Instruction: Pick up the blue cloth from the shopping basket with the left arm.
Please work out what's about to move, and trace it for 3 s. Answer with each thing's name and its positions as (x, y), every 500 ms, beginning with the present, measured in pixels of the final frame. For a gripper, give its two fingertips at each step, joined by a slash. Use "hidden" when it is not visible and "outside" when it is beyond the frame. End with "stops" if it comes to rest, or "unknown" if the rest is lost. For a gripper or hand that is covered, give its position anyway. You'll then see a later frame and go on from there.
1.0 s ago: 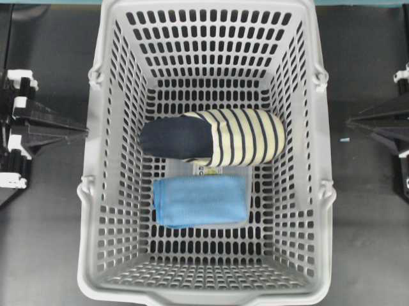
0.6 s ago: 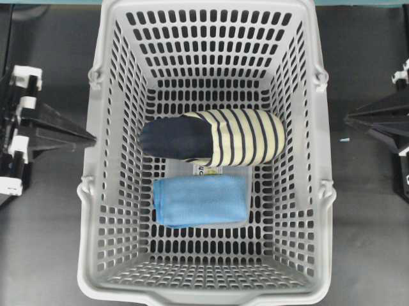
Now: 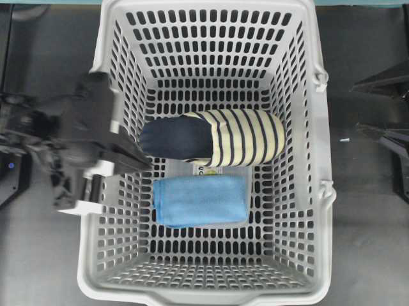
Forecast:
blue cloth: (200, 201) (200, 201) (200, 201) (200, 201) (199, 201) (204, 198) (203, 186)
robot's left gripper: (164, 164)/(164, 169) (201, 161)/(198, 205) (231, 180)/(228, 229) (220, 186)/(218, 231) (218, 203)/(217, 214) (234, 188)/(234, 201) (233, 174)/(232, 187)

